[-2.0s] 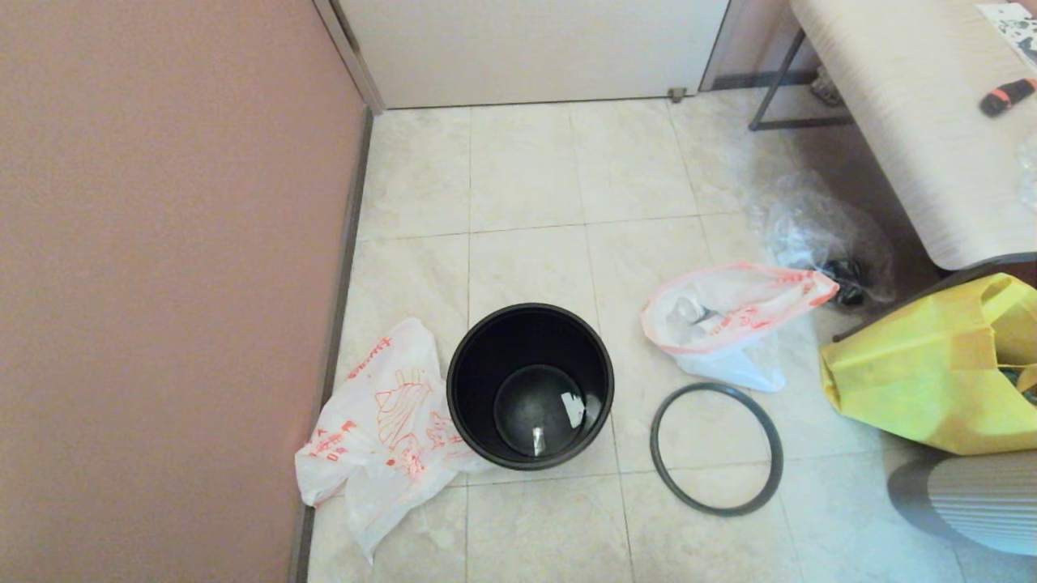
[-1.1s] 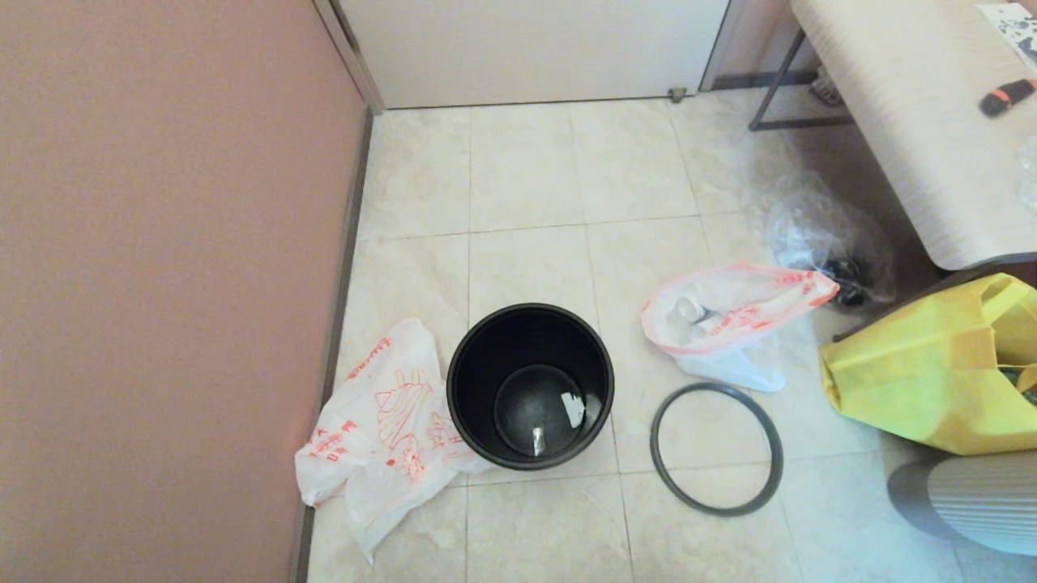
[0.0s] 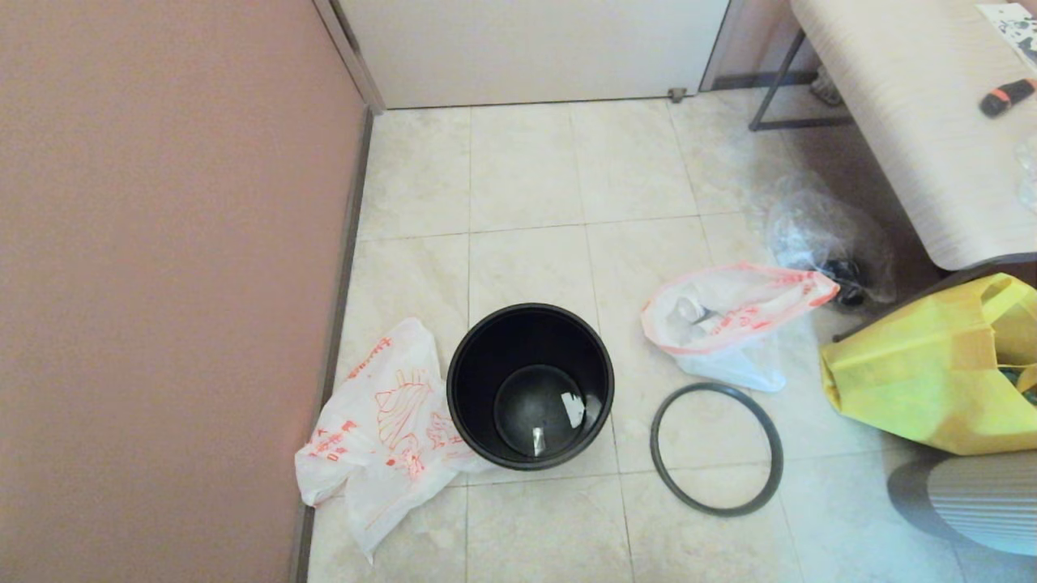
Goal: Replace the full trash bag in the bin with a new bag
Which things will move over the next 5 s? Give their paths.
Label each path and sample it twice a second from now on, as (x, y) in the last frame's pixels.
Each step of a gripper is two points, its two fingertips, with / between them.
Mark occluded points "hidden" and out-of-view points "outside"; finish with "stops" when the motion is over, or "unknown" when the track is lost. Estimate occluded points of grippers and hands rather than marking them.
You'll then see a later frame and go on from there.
robot's left gripper: outside (89, 494)/(92, 494) (191, 442)/(192, 443) (323, 454)/(324, 454) (394, 442)/(396, 442) (409, 449)/(410, 449) (413, 444)/(434, 452) (420, 421)/(460, 430) (423, 406)/(471, 410) (424, 422)/(461, 427) (430, 433)/(431, 433)

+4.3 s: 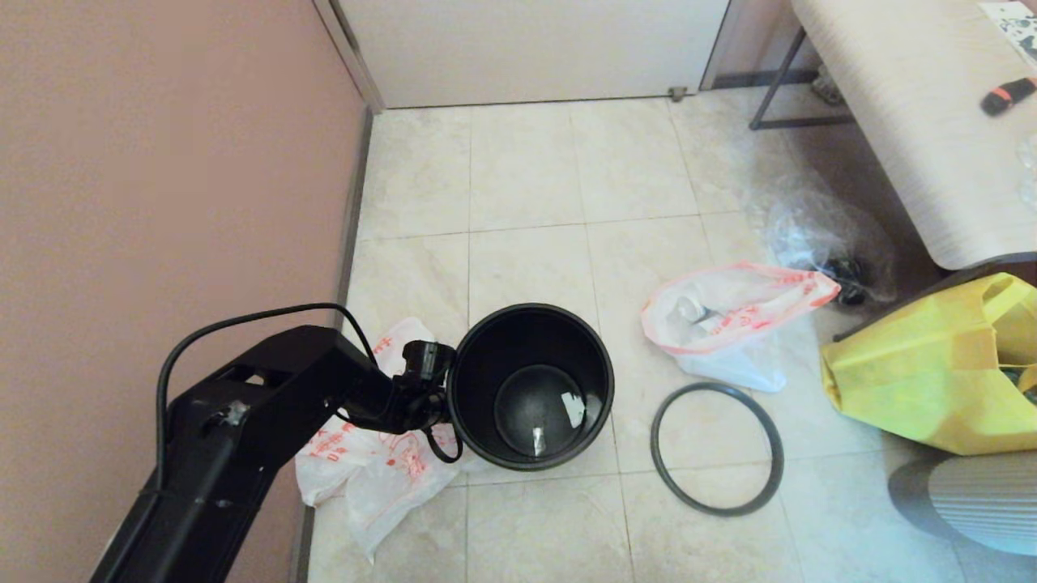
white plastic bag with red print: (386, 432) (388, 439) (390, 445) (393, 450) (396, 452) (400, 453) (402, 453) (402, 453) (400, 453) (397, 456) (393, 459)
robot's left gripper: (423, 410)/(472, 413) (429, 433)/(432, 433) (431, 428)/(433, 428) (420, 427)/(421, 427) (397, 431)/(399, 431) (423, 451)/(441, 451) (431, 446)/(468, 449) (421, 442)/(466, 446) (424, 440)/(470, 448) (434, 451)/(455, 456) (436, 456)/(437, 456)

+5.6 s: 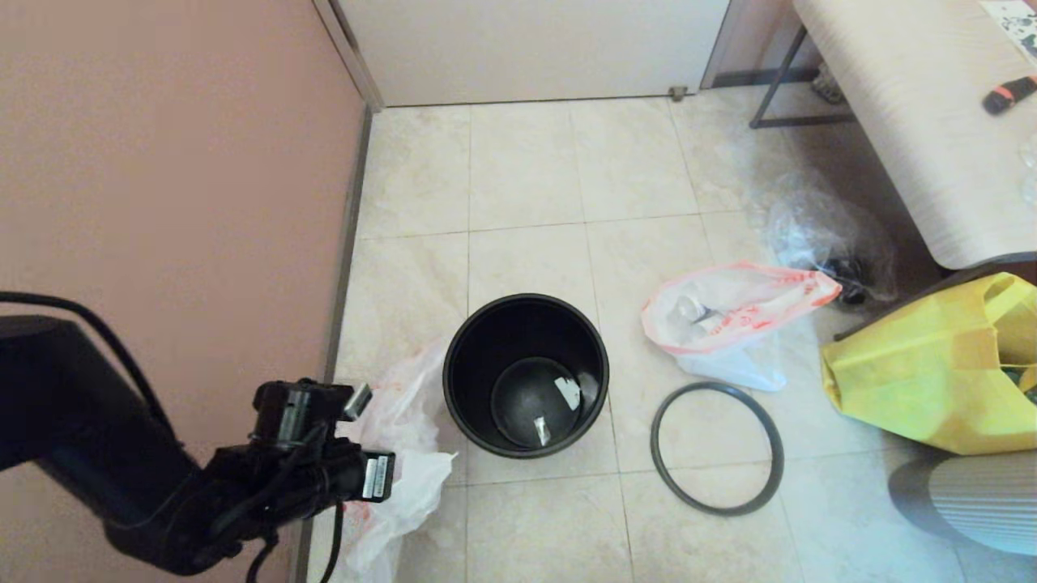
white plastic bag with red print: (389, 463) (392, 366) (447, 300) (480, 295) (486, 311) (489, 317) (487, 313) (492, 319) (495, 330) (498, 330) (499, 338)
robot's left gripper: (385, 460)/(386, 460) (378, 358)/(379, 358) (453, 285)/(455, 285) (473, 293)/(475, 294) (503, 289)/(505, 289) (524, 297)/(526, 297) (502, 251)/(504, 251) (521, 303)/(522, 303) (530, 355)/(531, 356) (527, 341)/(528, 341) (516, 350)/(517, 351)

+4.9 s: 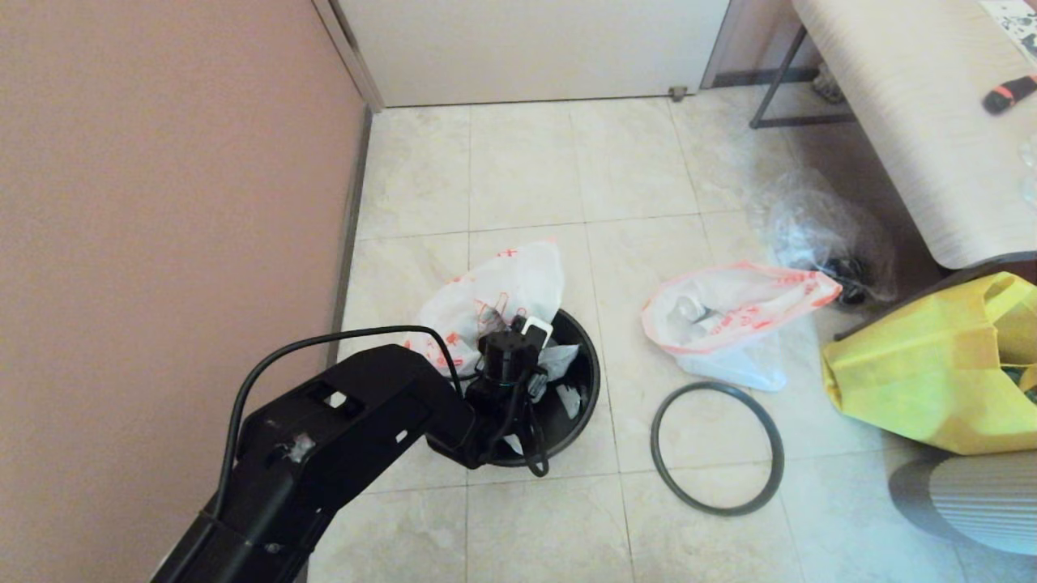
white plastic bag with red print: (497, 335) (502, 346) (507, 356) stops
black round trash bin: (517, 384) (522, 393) (528, 402) stops
robot's left gripper: (518, 349)/(519, 350) (517, 355)/(518, 355) (519, 379)/(536, 390) (511, 382)/(548, 408) (505, 379)/(552, 410) (510, 389)/(546, 410) (474, 373)/(476, 373) (419, 343)/(437, 344) (415, 327)/(460, 330) (425, 336)/(479, 341) (418, 325)/(476, 330)

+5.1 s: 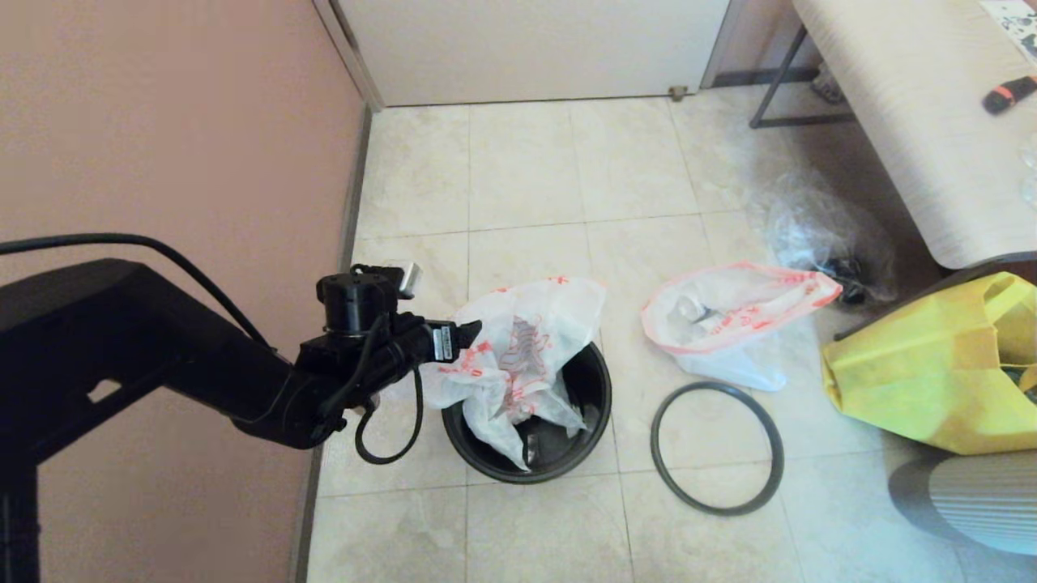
white plastic bag with red print: (504, 361) (505, 360) (506, 360) (512, 355) (506, 364) (518, 379) (530, 392) (544, 399) (551, 401) (541, 399) (531, 396)
robot's left gripper: (421, 320)/(480, 325) (435, 311)/(492, 319) (465, 321)/(474, 322) (486, 341)/(487, 341) (541, 416)/(542, 417) (573, 477)/(575, 478) (577, 503)/(578, 503) (605, 518)/(606, 519) (589, 522)/(617, 550) (549, 525)/(604, 578) (547, 514)/(614, 569)

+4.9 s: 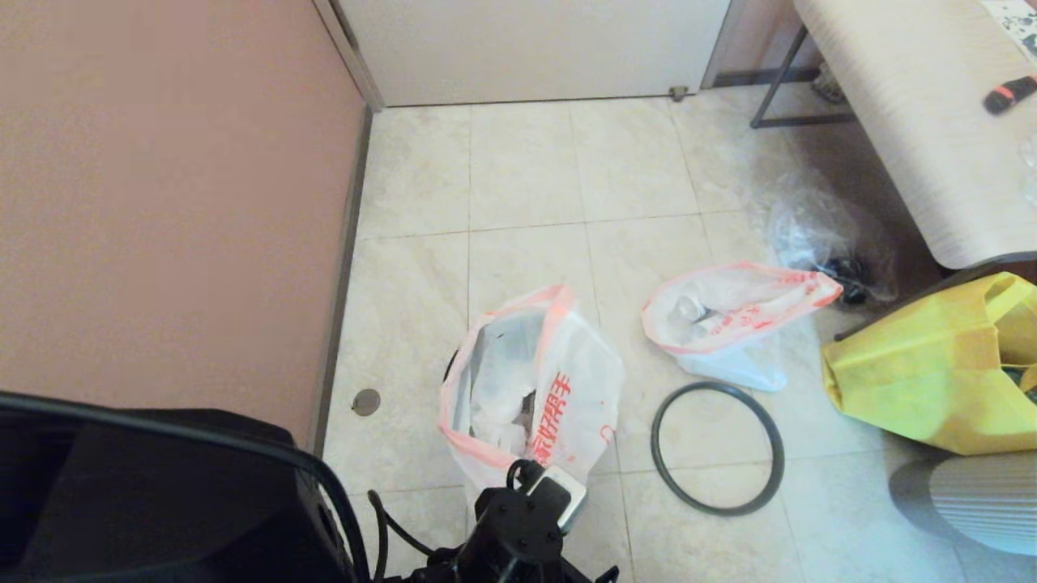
robot's left gripper: (547, 516)/(614, 571) (531, 489)/(609, 546) (465, 441)/(548, 464) (442, 426)/(471, 428) (431, 431)/(432, 431) (441, 449)/(442, 449) (429, 448)/(430, 448) (425, 449)/(426, 449) (424, 466)/(426, 466) (425, 475)/(426, 475) (433, 464)/(434, 464)
robot's right gripper: outside outside (941, 351)/(943, 350) (843, 343)/(845, 343) (696, 332)/(698, 332) (599, 316)/(600, 315) (539, 319)/(545, 316) (513, 335)/(554, 307) (531, 338)/(581, 305) (558, 335)/(585, 316) (587, 353)/(588, 352)

